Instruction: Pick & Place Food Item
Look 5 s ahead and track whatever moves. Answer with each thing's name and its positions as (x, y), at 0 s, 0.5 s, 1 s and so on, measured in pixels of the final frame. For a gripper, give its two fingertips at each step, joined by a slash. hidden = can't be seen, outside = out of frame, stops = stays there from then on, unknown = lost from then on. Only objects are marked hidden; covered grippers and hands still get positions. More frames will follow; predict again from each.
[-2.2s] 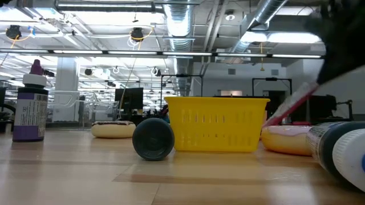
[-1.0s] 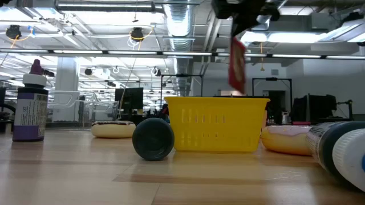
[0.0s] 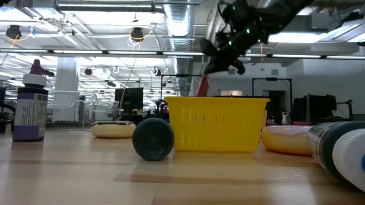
robot's left gripper: outside outside outside outside outside outside outside outside outside outside (76, 19)/(57, 10)
robot's right gripper: (205, 73)/(205, 73) (216, 93)/(216, 93) (224, 95)/(228, 96) (240, 82)/(247, 83) (254, 108)/(254, 108) (255, 112)/(255, 112) (255, 111)/(255, 111) (255, 108)/(255, 108) (247, 86)/(247, 86) (282, 16)/(282, 27) outside/(304, 3)

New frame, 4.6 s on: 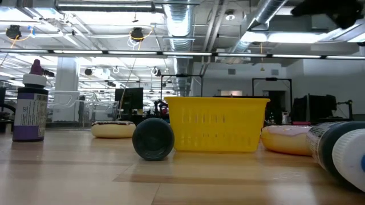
dye bottle with purple nozzle: (31, 105) (31, 105) (31, 105) (31, 105) (32, 105) (32, 105) (32, 105) (40, 105) (114, 55) (117, 57) (111, 81)
robot's left gripper: outside (62, 24)/(40, 16) (48, 35)/(19, 21) (37, 70)/(10, 57) (46, 78)/(20, 66) (49, 89)/(25, 82) (45, 89)/(29, 84) (52, 89)/(43, 87) (117, 45)/(114, 41) (116, 51)/(118, 50) (108, 77)/(113, 77)
robot's right gripper: outside/(291, 14) outside/(304, 3) outside outside outside outside outside outside outside stops

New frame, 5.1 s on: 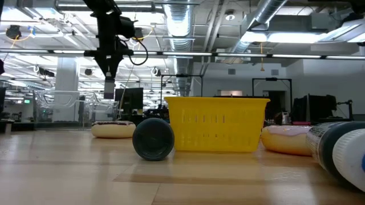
dye bottle with purple nozzle: (109, 85) (111, 84) (113, 83) (114, 85) (111, 91) (108, 94) (111, 94) (110, 99) (98, 110) (87, 120) (84, 122)
robot's left gripper: (108, 78)/(113, 78) (115, 71)/(120, 70) (118, 73)/(122, 72) (116, 75)/(120, 75) (113, 83)/(118, 84) (107, 87)/(111, 88) (113, 86)/(117, 87) (116, 87)/(121, 88) (117, 87)/(123, 88) (121, 82)/(128, 82) (120, 47)/(126, 44)
robot's right gripper: outside outside/(309, 1) outside/(309, 2) outside/(306, 4) outside/(303, 7) stops

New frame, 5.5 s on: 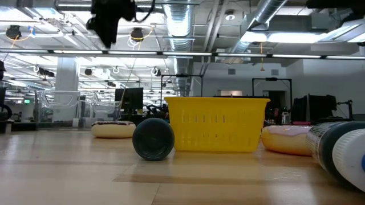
dye bottle with blue nozzle: hidden hidden hidden hidden hidden hidden (147, 48) (137, 62) (114, 76) (105, 91) (97, 104)
robot's left gripper: (109, 51)/(112, 46) (62, 82)/(48, 73) outside outside outside outside (113, 60)/(110, 56) (133, 69)/(136, 68) (100, 78)/(104, 78) (91, 92)/(95, 93) (85, 98)/(89, 99)
robot's right gripper: outside/(308, 4) outside/(311, 2) outside/(310, 1) outside outside outside outside outside outside stops

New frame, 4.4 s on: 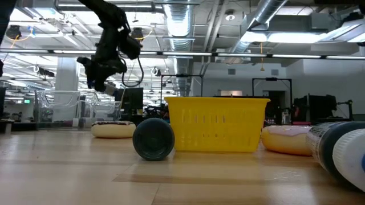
dye bottle with blue nozzle: (107, 89) (100, 100) (87, 123) stops
robot's left gripper: (91, 89)/(95, 90) (85, 98)/(90, 99) (83, 97)/(92, 99) (104, 74)/(109, 69) (152, 57)/(151, 44) (124, 114)/(114, 112) (147, 84)/(125, 77) (160, 47)/(111, 18) (173, 45)/(138, 36) (129, 7)/outside (113, 32)/(83, 22)
robot's right gripper: outside outside/(317, 1) outside/(317, 1) outside/(317, 5) outside/(319, 3) outside/(319, 3) outside/(319, 4) outside/(319, 4) outside/(331, 13) outside/(344, 20) outside/(316, 84)

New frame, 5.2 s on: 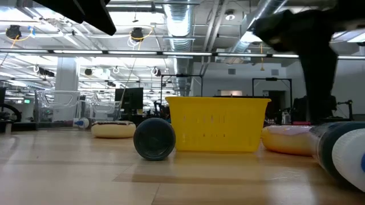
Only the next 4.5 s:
dye bottle with blue nozzle: (344, 155) (349, 159) (344, 159) (326, 128) (237, 8) (196, 5) (162, 3) (159, 3) (156, 5) (152, 11)
robot's left gripper: (113, 31)/(82, 20) (111, 26)/(77, 12) (109, 25)/(74, 10) (104, 21)/(65, 5) outside outside outside outside outside outside
robot's right gripper: outside/(320, 122) outside/(324, 144) outside/(341, 170) outside/(332, 154) (261, 21)/(231, 31) (188, 12)/(179, 13) (168, 15)/(162, 15) (164, 11)/(159, 12) (164, 15)/(160, 15) (187, 1)/outside

